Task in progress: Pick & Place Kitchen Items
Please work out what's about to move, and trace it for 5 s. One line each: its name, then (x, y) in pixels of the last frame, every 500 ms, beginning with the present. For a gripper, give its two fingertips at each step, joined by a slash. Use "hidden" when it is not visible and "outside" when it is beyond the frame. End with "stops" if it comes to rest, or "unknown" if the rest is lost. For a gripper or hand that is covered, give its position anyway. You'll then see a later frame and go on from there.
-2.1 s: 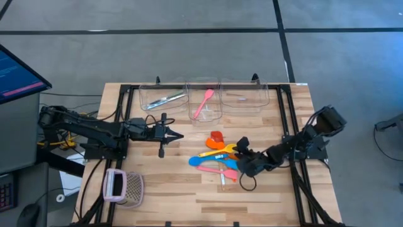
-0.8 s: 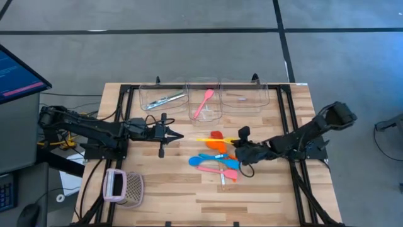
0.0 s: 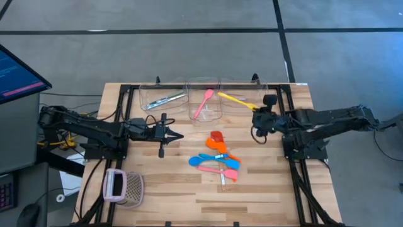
yellow spoon: (240, 102) (244, 97) stops
robot's right gripper: (253, 109)/(253, 109) (259, 103)/(259, 103) (259, 101)/(259, 100) (253, 100)/(253, 99) (252, 98)/(252, 93) (258, 95)/(258, 90) (253, 113)/(253, 112) (237, 134)/(237, 134) (224, 148)/(224, 148) (220, 154)/(220, 154) (219, 159)/(217, 153)

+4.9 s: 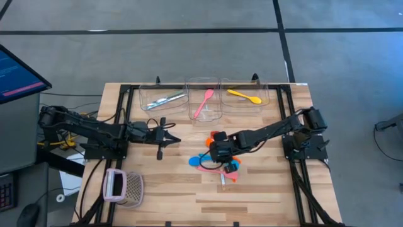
blue spoon: (207, 159) (207, 159) (207, 159) (207, 159) (208, 159) (208, 158) (208, 158) (205, 157) (208, 140) (211, 122) (233, 90)
robot's right gripper: (218, 158)/(217, 154) (219, 161)/(216, 153) (219, 158)/(218, 152) (218, 160)/(217, 154) (218, 160)/(218, 157) (218, 159)/(217, 156) (218, 159)/(217, 156) (216, 158)/(215, 155) (216, 146)/(216, 144) (224, 125)/(224, 122) (245, 96)/(246, 93)

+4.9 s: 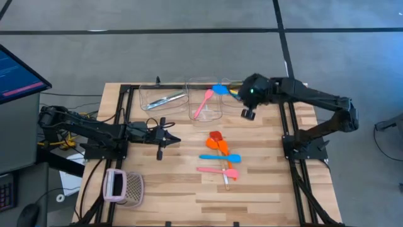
blue spoon: (230, 93) (243, 82) (247, 88) (242, 93) (242, 98) stops
robot's right gripper: (242, 99)/(243, 97) (250, 89)/(251, 87) (252, 94)/(253, 93) (247, 99)/(248, 98) (247, 102)/(250, 97) (243, 94)/(246, 88) (241, 111)/(242, 106) (232, 133)/(233, 129) (224, 146)/(224, 141) (223, 149)/(223, 144) (219, 151)/(219, 145)

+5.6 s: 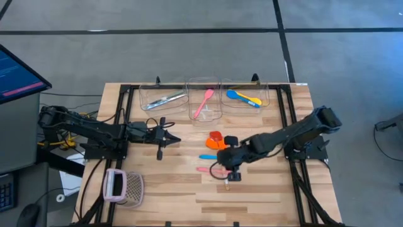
robot's right gripper: (222, 165)/(222, 160) (223, 174)/(223, 169) (217, 175)/(216, 171) (217, 172)/(216, 168) stops

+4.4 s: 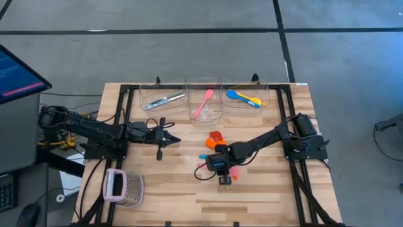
pink spatula: (220, 169) (220, 169) (220, 168) (220, 166) (220, 165) (218, 158) (214, 143) (213, 137) (211, 130) (210, 126) (210, 125)
robot's left gripper: (181, 140)/(181, 140) (181, 140)/(181, 140) (181, 140)/(181, 140) (181, 140)/(181, 141) (181, 140)/(181, 140) (181, 140)/(181, 140) (182, 136)/(182, 137) (194, 126)/(194, 132) (200, 124)/(201, 129) (208, 122)/(209, 128) (209, 123)/(209, 125)
robot's right gripper: (217, 171)/(217, 167) (217, 171)/(217, 166) (217, 170)/(217, 165) (217, 168)/(217, 167) (216, 166)/(216, 166) (215, 160)/(215, 160) (215, 142)/(215, 142) (215, 129)/(215, 129) (213, 126)/(213, 126) stops

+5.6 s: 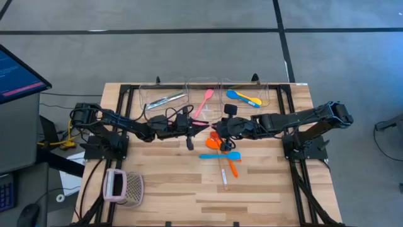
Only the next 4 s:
pink spatula: (210, 125) (211, 117) (205, 104) (202, 100) (204, 100) stops
robot's left gripper: (209, 124)/(209, 124) (208, 115)/(208, 115) (203, 104)/(203, 104) (198, 94)/(198, 94) (203, 94)/(203, 94) (203, 95)/(203, 95) (201, 92)/(204, 94) (203, 80)/(207, 83) (203, 73)/(207, 76)
robot's right gripper: (212, 127)/(212, 125) (223, 130)/(224, 122) (239, 130)/(239, 129) (237, 140)/(237, 140) (241, 142)/(241, 142) stops

